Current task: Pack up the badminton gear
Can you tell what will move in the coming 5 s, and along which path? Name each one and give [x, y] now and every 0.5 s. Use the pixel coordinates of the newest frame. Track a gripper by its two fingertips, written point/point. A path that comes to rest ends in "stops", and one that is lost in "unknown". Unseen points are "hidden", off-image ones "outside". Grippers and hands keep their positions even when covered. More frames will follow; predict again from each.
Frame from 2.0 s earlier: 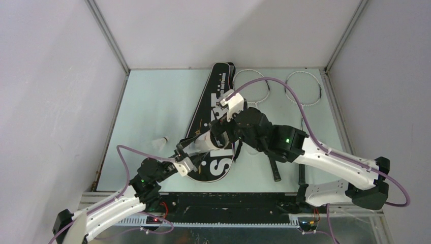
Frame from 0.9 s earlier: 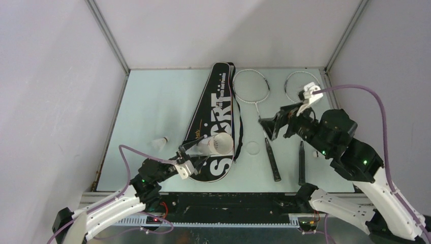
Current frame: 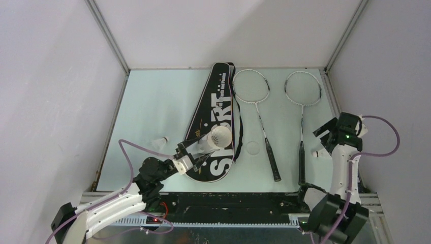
white shuttlecock: [321, 154] [321, 154] [321, 154] [318, 152] [315, 147] [319, 134] [319, 129] [302, 121] [278, 120] [259, 128] [245, 125]
robot's left gripper: [207, 137]/[215, 150] [210, 135]/[217, 148] [210, 135]/[217, 148] [209, 135]/[216, 147] [208, 134]/[216, 147] [209, 134]/[216, 147] [211, 132]/[219, 144] [214, 131]/[221, 144] [215, 131]/[222, 144] [215, 132]/[222, 145] [213, 134]/[220, 147]
robot's right gripper: [318, 136]/[332, 153] [327, 134]/[337, 150] [321, 136]/[332, 150] [322, 141]/[329, 149] [321, 143]/[321, 143] [324, 124]/[324, 124] [321, 121]/[321, 121] [304, 114]/[304, 114] [274, 117]/[274, 117] [258, 132]/[258, 132] [240, 128]/[240, 128]

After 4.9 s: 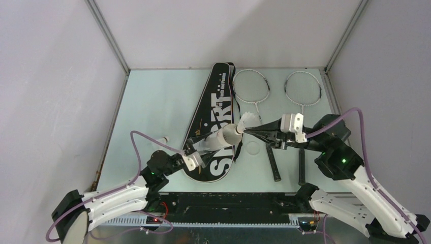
white shuttlecock tube: [218, 140] [216, 140] [217, 141] [218, 141] [219, 140] [217, 139] [223, 140] [225, 135] [223, 129] [218, 120] [212, 116]
white shuttlecock: [246, 123] [231, 133] [231, 136] [231, 137] [231, 137] hidden hidden hidden hidden hidden hidden
robot's left gripper: [213, 134]/[220, 147] [212, 135]/[219, 148] [213, 135]/[220, 149] [214, 136]/[220, 149] [214, 136]/[220, 149] [213, 133]/[220, 147] [216, 134]/[222, 147] [217, 130]/[224, 142] [214, 127]/[222, 139] [210, 119]/[220, 131] [213, 114]/[221, 126]
robot's right gripper: [243, 129]/[243, 129] [227, 133]/[227, 133] [230, 147]/[231, 126] [235, 134]/[245, 109] [233, 128]/[246, 107] [224, 124]/[238, 105] [228, 131]/[240, 111] [249, 133]/[260, 108] [255, 127]/[268, 106] [246, 133]/[256, 112] [225, 150]/[229, 125]

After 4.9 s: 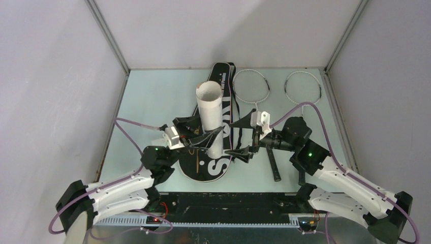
white shuttlecock tube: [211, 116] [214, 116] [221, 116] [226, 116] [235, 113] [248, 114] [245, 121] [246, 121] [247, 120] [247, 119] [242, 123]
robot's left gripper: [212, 113]/[221, 126] [219, 113]/[225, 126] [226, 115]/[231, 129] [229, 113]/[238, 132] [221, 114]/[233, 132] [171, 122]/[188, 117] [146, 147]/[158, 133] [149, 146]/[158, 134] [153, 145]/[160, 135] [158, 139]/[159, 137] [161, 119]/[162, 118]
robot's right gripper: [225, 150]/[229, 125] [220, 147]/[225, 124] [216, 142]/[223, 121] [217, 138]/[222, 123] [221, 130]/[229, 117] [238, 129]/[247, 116] [239, 136]/[247, 123] [240, 136]/[248, 123] [241, 135]/[250, 122] [242, 134]/[251, 121] [241, 133]/[247, 118]

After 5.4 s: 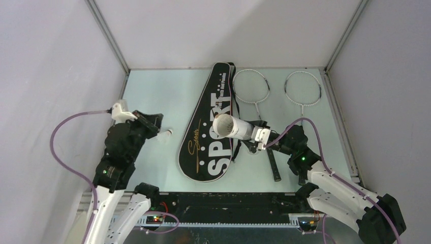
white shuttlecock tube: [237, 129] [237, 129] [238, 130] [238, 130] [237, 131] [235, 132] [233, 133] [231, 132] [231, 133] stops
white shuttlecock: [164, 135] hidden [164, 135] [164, 135] hidden [176, 120] [194, 124] [198, 127] [208, 129] [211, 132] [210, 133]
robot's left gripper: [161, 115]/[162, 114] [155, 146]/[169, 133] [158, 140]/[166, 130] [162, 137]/[167, 131] [167, 129]/[167, 129] [179, 113]/[179, 113] [193, 127]/[193, 127] [202, 129]/[202, 129] [215, 132]/[215, 132] [213, 129]/[220, 137] [204, 124]/[217, 139]

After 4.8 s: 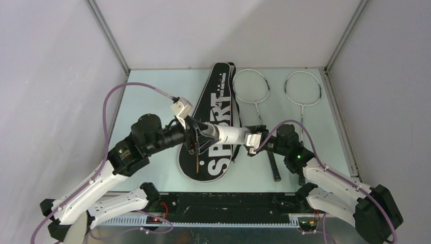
white shuttlecock tube: [231, 135] [231, 136] [231, 136] [231, 137] [231, 138] [231, 137] [230, 136] [234, 125] [235, 122] [224, 127] [213, 127]
white shuttlecock: [211, 133] [209, 133] [210, 134] [216, 136] hidden hidden [216, 136] [222, 121] hidden hidden hidden
robot's left gripper: [209, 126]/[219, 138] [197, 122]/[209, 138] [186, 121]/[202, 129] [202, 127]/[217, 137] [209, 126]/[224, 136] [211, 124]/[226, 134] [201, 123]/[214, 136] [188, 124]/[201, 138] [209, 121]/[221, 135] [217, 118]/[228, 134] [210, 115]/[225, 127]
robot's right gripper: [242, 141]/[244, 127] [241, 142]/[244, 127] [241, 141]/[244, 127] [241, 141]/[244, 127] [240, 142]/[243, 128] [240, 142]/[242, 128] [239, 141]/[242, 126] [239, 138]/[243, 124] [227, 134]/[232, 120] [214, 144]/[219, 130] [203, 141]/[210, 128]

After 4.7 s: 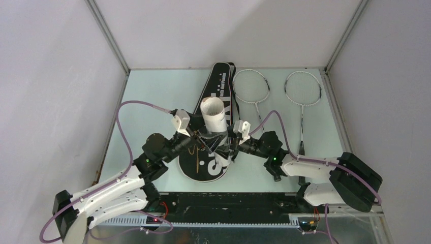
white shuttlecock tube: [217, 129] [209, 125] [207, 125] [206, 127] [208, 127] [213, 125] [214, 124] [212, 126] [211, 126] [211, 126] [216, 128]
white shuttlecock: hidden hidden hidden hidden [208, 121] [216, 116] [217, 113] [214, 118] [212, 119] [212, 119] [220, 122]
robot's right gripper: [209, 146]/[213, 132] [202, 139]/[210, 127] [202, 139]/[211, 127] [199, 146]/[212, 127] [218, 145]/[233, 127] [259, 125]/[279, 120] [256, 138]/[273, 136] [243, 149]/[251, 145] [244, 150]/[249, 147] [245, 148]/[245, 148] [248, 136]/[248, 136]

